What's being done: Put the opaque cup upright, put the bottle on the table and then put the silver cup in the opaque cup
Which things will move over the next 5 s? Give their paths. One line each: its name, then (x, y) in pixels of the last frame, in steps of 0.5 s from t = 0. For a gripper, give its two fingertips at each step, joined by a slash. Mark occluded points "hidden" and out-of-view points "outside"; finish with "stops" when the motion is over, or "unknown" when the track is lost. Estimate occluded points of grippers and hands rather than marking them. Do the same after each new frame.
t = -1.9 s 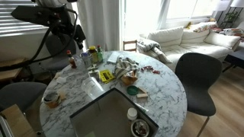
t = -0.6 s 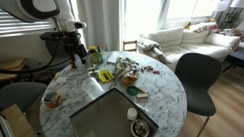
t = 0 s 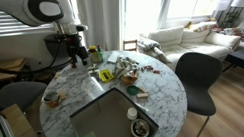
translucent plastic cup: (93, 88) (93, 88) (93, 89) (93, 89) (89, 86) (83, 83) (82, 74) (79, 72) (74, 74) (70, 75) (70, 75)
gripper: (86, 65)/(77, 63) (86, 71)/(77, 69) (91, 79)/(82, 79) (93, 82)/(88, 82) (93, 81)/(92, 81) (89, 79)/(88, 79) (88, 68)/(87, 68) (85, 65)/(84, 65) (77, 69)/(76, 69) (80, 71)/(76, 70) (85, 58)/(74, 57)

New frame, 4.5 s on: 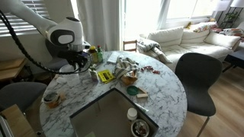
gripper: (80, 71)/(76, 70) (85, 59)/(74, 58) (87, 49)/(75, 49) (87, 49)/(76, 49) (89, 49)/(79, 47) (89, 50)/(79, 48) (87, 52)/(78, 50) (88, 55)/(79, 53) (89, 55)/(83, 54) (90, 55)/(86, 54) (89, 53)/(85, 52)

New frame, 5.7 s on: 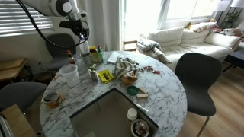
white bottle with blue cap: (84, 45) (88, 37) (94, 45) (97, 55) (98, 64) stops
gripper: (87, 40)/(82, 40) (89, 29)/(84, 29) (98, 42)/(93, 42) (103, 52)/(99, 51) (100, 59)/(96, 58) (101, 54)/(93, 53) (93, 47)/(85, 44) (90, 51)/(82, 48) (89, 52)/(82, 48) (89, 55)/(82, 51) (87, 57)/(84, 54)

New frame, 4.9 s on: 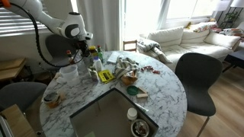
silver cup: (87, 59) (87, 59) (88, 59) (88, 59) (86, 52) (79, 43) (67, 45) (62, 55) (68, 68) (70, 74) (70, 74)
gripper: (87, 57)/(84, 54) (88, 58)/(83, 54) (87, 59)/(84, 56) (88, 58)/(87, 57) (88, 50)/(87, 50) (81, 39)/(81, 39) (66, 42)/(66, 42) (62, 53)/(62, 53) (69, 61)/(69, 61) (74, 63)/(72, 59) (74, 55)/(69, 49)

